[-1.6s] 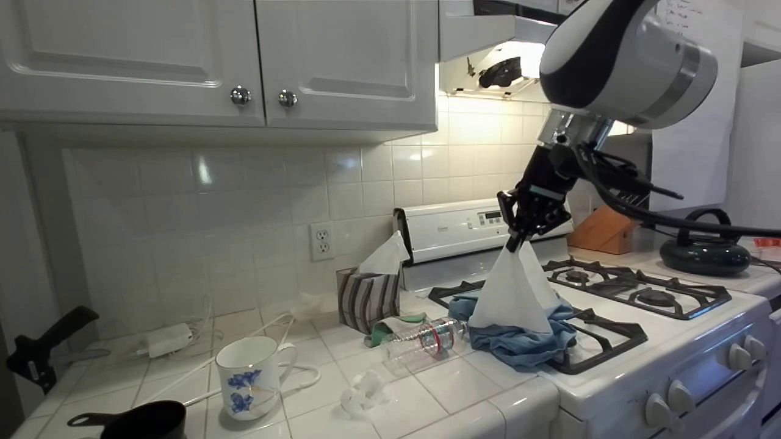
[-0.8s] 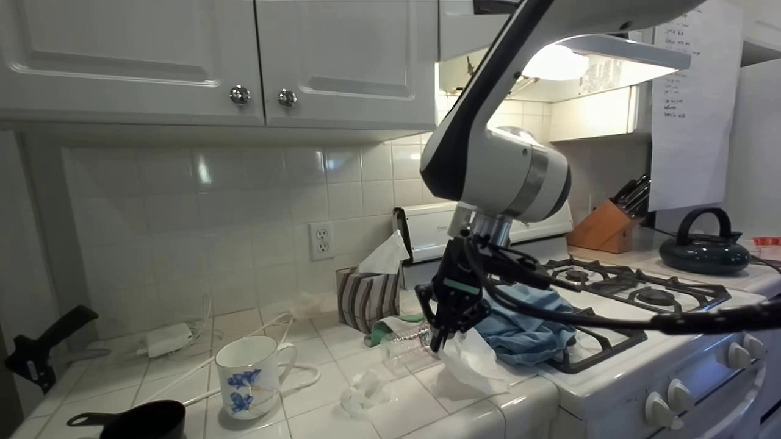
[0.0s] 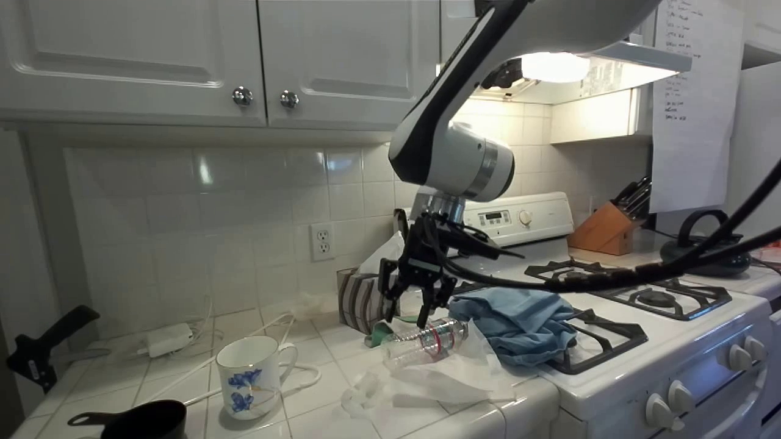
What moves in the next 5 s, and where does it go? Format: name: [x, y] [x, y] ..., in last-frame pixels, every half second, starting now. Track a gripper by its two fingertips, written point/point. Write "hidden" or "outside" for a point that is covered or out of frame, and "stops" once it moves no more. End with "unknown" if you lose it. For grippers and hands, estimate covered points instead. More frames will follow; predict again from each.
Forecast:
white tissue sheet: [459, 373] [459, 374] [459, 374] [459, 374] [458, 376] [456, 382] [450, 380] [432, 361] [423, 346] [415, 335] [403, 342]
clear plastic bottle: [423, 344] [423, 344] [423, 344] [423, 344] [423, 344] [423, 344] [422, 343] [415, 331] [406, 323] stops
gripper: [420, 328]/[392, 323] [481, 308]/[442, 314] [514, 306]/[482, 318] [500, 317]/[468, 332] [467, 361]/[436, 383] [456, 383]/[437, 397] [439, 382]/[437, 384] [419, 362]/[419, 362] [402, 337]/[402, 337] [394, 344]/[393, 344] [372, 375]/[372, 376]

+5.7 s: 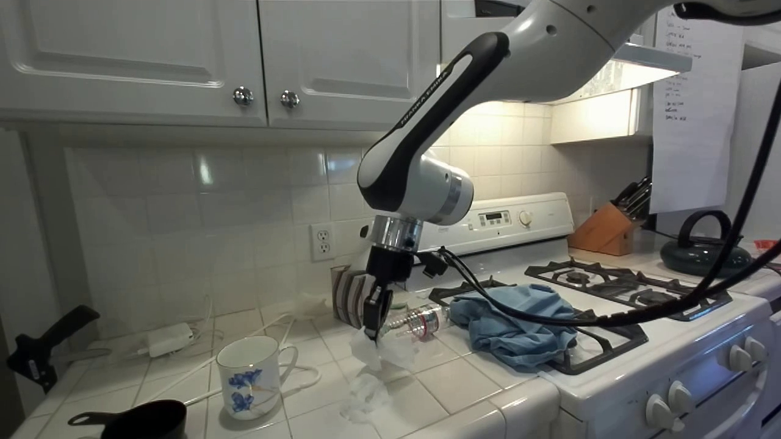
white tissue sheet: [384, 351] [383, 369] [382, 388] [382, 395] [382, 395] [379, 397] [386, 387] [412, 367] [420, 380] [400, 404] [427, 391]
small crumpled white tissue: [364, 396] [363, 398] [363, 400] [362, 401] [362, 401] [362, 401] [376, 391] [406, 370] [413, 382] [392, 407] [419, 395]
gripper: [370, 349]/[370, 349] [377, 383]/[376, 383] [377, 404]/[376, 411] [372, 349]/[371, 366] [389, 370]/[393, 394] [367, 384]/[368, 419] [371, 382]/[370, 401] [417, 354]/[416, 359] [421, 373]/[420, 378] [385, 414]/[384, 420] [419, 397]/[418, 402]

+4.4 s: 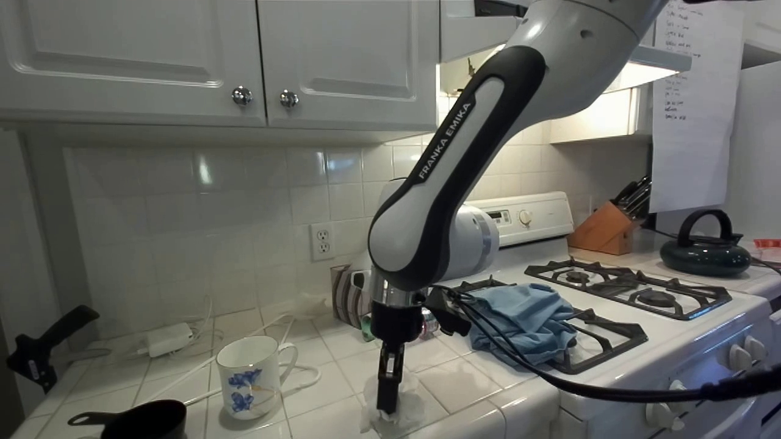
white tissue sheet: [394, 406] [421, 393] [448, 381] [463, 374] [421, 381] [379, 370] [365, 361] [374, 355] [411, 343] [409, 359] [391, 388]
small crumpled white tissue: [387, 410] [414, 397] [441, 384] [456, 378] [414, 385] [372, 373] [357, 364] [368, 359] [406, 346] [404, 363] [384, 392]
clear plastic bottle: [408, 323] [408, 323] [408, 323] [408, 323] [408, 323] [409, 324] [410, 324] [419, 322] [438, 312] [446, 308] [450, 307]
gripper: [389, 410]/[388, 415] [407, 402]/[405, 407] [464, 367]/[461, 371] [465, 367]/[462, 371] [419, 376]/[415, 380] [371, 363]/[368, 367] [359, 355]/[356, 359] [371, 350]/[368, 354] [418, 335]/[415, 338] [422, 348]/[419, 352] [382, 389]/[380, 394]

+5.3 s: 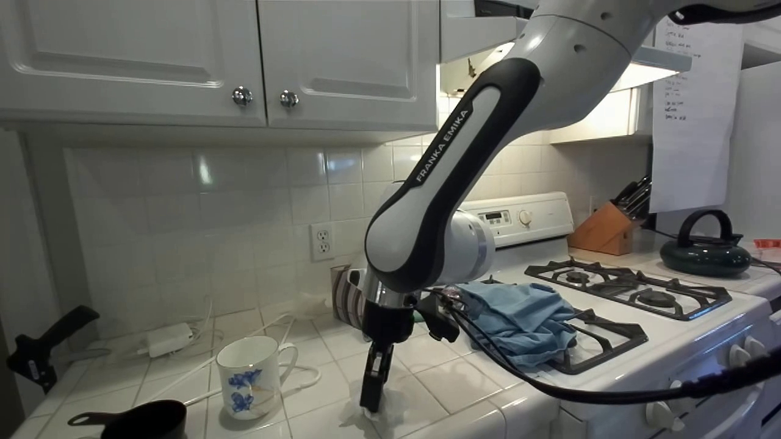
white tissue sheet: [377, 409] [378, 410] [380, 411] [381, 412] [381, 413] [382, 415] [363, 413] [361, 386] [385, 357] [404, 352] [418, 356]
small crumpled white tissue: [370, 412] [371, 414] [372, 415] [373, 416] [373, 416] [375, 418] [357, 416] [356, 390] [380, 360] [399, 354] [414, 359]
gripper: [372, 408]/[370, 414] [376, 407]/[373, 430] [379, 383]/[376, 415] [378, 386]/[376, 407] [381, 398]/[381, 401] [388, 409]/[388, 409] [366, 408]/[366, 408] [355, 386]/[355, 386] [393, 347]/[392, 348] [402, 360]/[401, 361] [415, 382]/[415, 382]

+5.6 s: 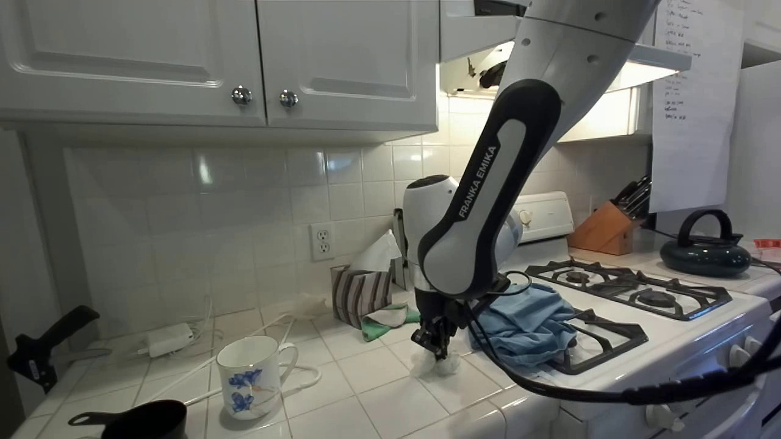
white tissue sheet: [436, 362] [430, 355] [424, 347] [421, 342] [451, 367] [466, 385] [425, 371] [385, 359] [357, 363] [336, 387] [355, 401]
small crumpled white tissue: [431, 365] [425, 357] [419, 350] [416, 344] [445, 370] [460, 387] [420, 374] [380, 361] [352, 366] [331, 390] [350, 404]
gripper: [440, 358]/[440, 359] [434, 346]/[433, 347] [422, 337]/[421, 337] [423, 337]/[423, 337] [459, 356]/[458, 357] [479, 387]/[479, 388] [440, 377]/[440, 378] [386, 356]/[386, 356] [361, 358]/[360, 359] [336, 391]/[336, 391] outside

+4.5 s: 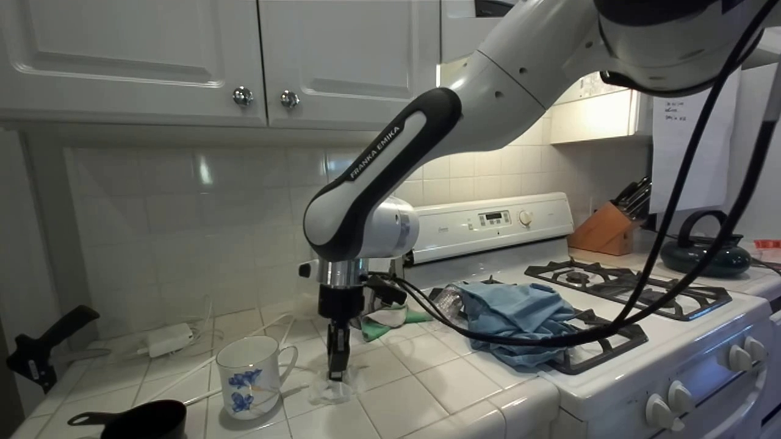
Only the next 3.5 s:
white tissue sheet: [334, 387] [354, 400] [379, 407] [428, 368] [429, 346] [403, 336] [397, 342] [393, 345]
small crumpled white tissue: [330, 389] [348, 403] [373, 409] [422, 372] [423, 349] [398, 339] [392, 344] [388, 348]
gripper: [337, 387]/[337, 387] outside [384, 404]/[384, 404] [433, 364]/[433, 365] [435, 341]/[434, 341] [400, 327]/[399, 327] [401, 297]/[393, 302] [415, 311]/[389, 326]

